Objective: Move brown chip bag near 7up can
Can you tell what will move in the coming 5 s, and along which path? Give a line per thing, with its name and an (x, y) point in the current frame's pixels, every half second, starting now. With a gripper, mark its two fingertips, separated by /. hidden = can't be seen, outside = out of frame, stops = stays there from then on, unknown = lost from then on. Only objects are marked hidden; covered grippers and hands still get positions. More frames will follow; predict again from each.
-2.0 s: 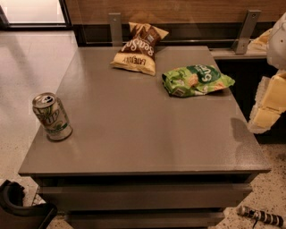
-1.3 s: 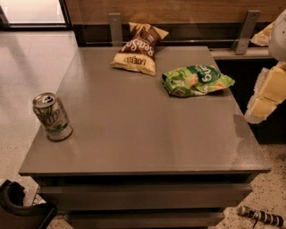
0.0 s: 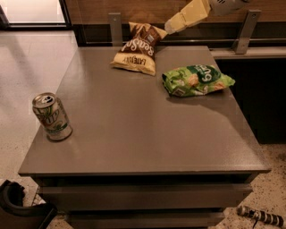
robot gripper: (168, 30)/(214, 1) (162, 30)/(208, 5) (148, 31)/(195, 16) (138, 33)/(184, 28) (129, 33)/(172, 36) (121, 36)/(163, 41) (115, 42)/(156, 47) (120, 47)/(149, 49) (122, 48)/(143, 48) stops

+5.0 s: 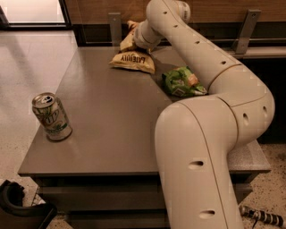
brown chip bag: (136, 48) (136, 48) (136, 48) (136, 48) (136, 48) (136, 48) (136, 48) (136, 48) (136, 48) (141, 45) (153, 34)
robot gripper: (122, 48)/(143, 48) (122, 48)/(143, 48) (122, 48)/(143, 48) (122, 48)/(143, 48) (122, 48)/(143, 48) (122, 48)/(143, 48) (122, 48)/(143, 48) (122, 48)/(142, 48) (122, 48)/(142, 47) (130, 44)/(147, 42) (144, 33)/(158, 31)

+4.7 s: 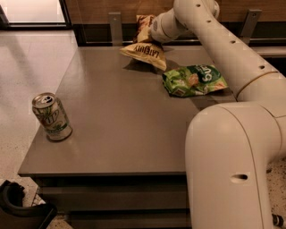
brown chip bag: (147, 41) (157, 30) (167, 23) (181, 21) (194, 19) (200, 18) (197, 26) (187, 40) (176, 57) (155, 73) (143, 84)
robot gripper: (138, 40)/(152, 38) (147, 30)/(161, 27) (156, 23)/(169, 19) (168, 20)/(180, 14) (179, 20)/(190, 12) (184, 20)/(193, 11) (181, 30)/(190, 18) (175, 47)/(183, 32) (169, 68)/(176, 51) (154, 85)/(161, 66) (143, 94)/(149, 76)

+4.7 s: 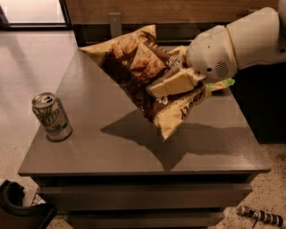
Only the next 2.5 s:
brown chip bag: (149, 79) (140, 86) (131, 93) (124, 98) (122, 98) (118, 104)
robot gripper: (149, 91)/(156, 72) (140, 96)/(145, 78) (130, 102)/(134, 84) (123, 106)/(126, 88) (121, 106)/(125, 89) (128, 116)/(125, 78)

